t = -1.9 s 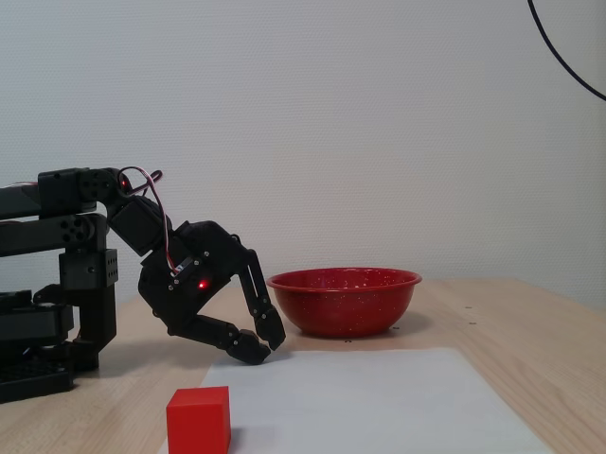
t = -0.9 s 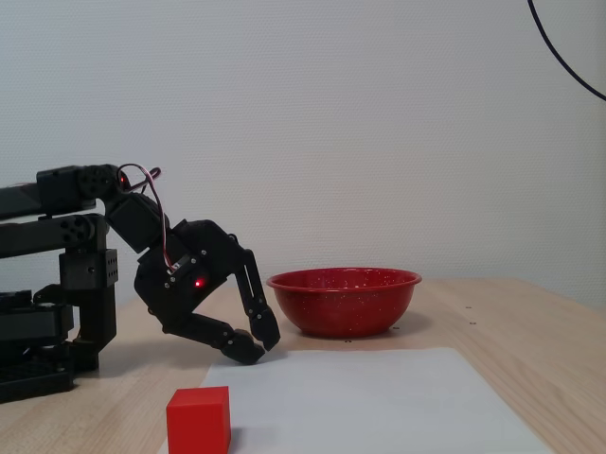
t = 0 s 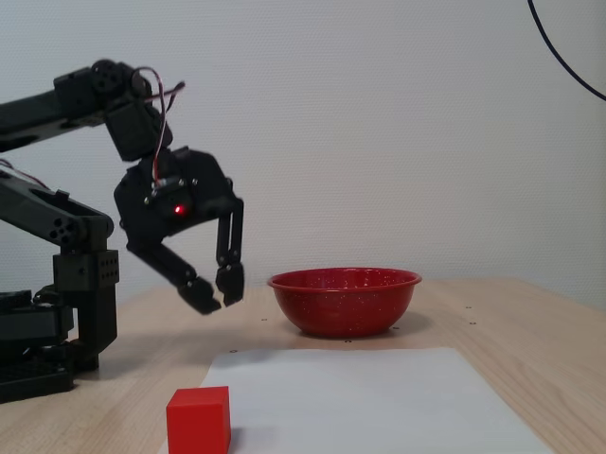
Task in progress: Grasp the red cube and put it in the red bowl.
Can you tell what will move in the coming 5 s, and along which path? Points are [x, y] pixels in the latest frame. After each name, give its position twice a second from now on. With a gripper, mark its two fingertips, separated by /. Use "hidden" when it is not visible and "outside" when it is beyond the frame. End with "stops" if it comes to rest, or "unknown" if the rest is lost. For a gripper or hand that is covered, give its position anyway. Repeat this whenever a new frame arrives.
black gripper: [212, 311]/[227, 305] [211, 288]/[227, 285] [171, 299]/[216, 294] [130, 310]/[204, 304] [94, 330]/[207, 322] [94, 358]/[231, 351] [106, 389]/[246, 383] [115, 414]/[253, 409] [128, 426]/[255, 421] [140, 434]/[253, 429] [151, 437]/[242, 434]

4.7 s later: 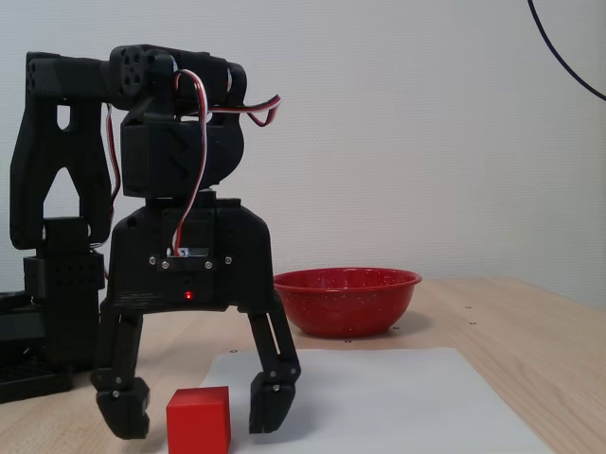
red cube: [199, 422] [195, 421] [206, 402] [237, 357] [274, 304] [326, 232] [339, 216] [352, 234] [356, 259] hidden hidden
black gripper: [145, 437]/[252, 432] [155, 436]/[235, 435] [174, 417]/[237, 416] [207, 368]/[267, 367] [247, 314]/[302, 311] [307, 247]/[346, 235] [325, 231]/[353, 214] [340, 250]/[363, 230] [344, 268]/[364, 249] [339, 239]/[354, 227] [335, 210]/[344, 204]

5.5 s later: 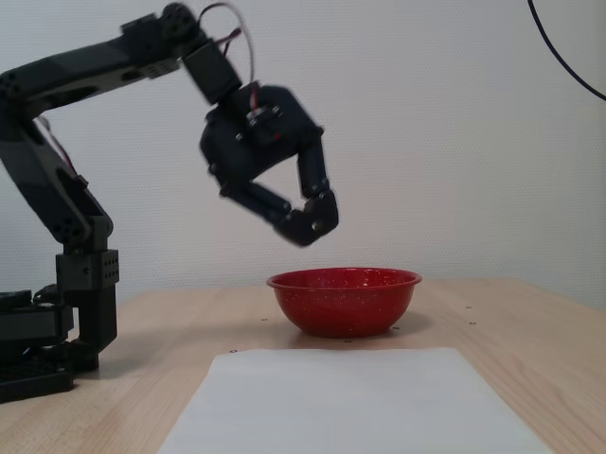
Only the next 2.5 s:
black gripper: [309, 243]/[317, 237] [283, 305]/[296, 293] [295, 315]/[305, 304] [296, 332]/[305, 320] [263, 364]/[274, 354] [263, 363]/[276, 353]

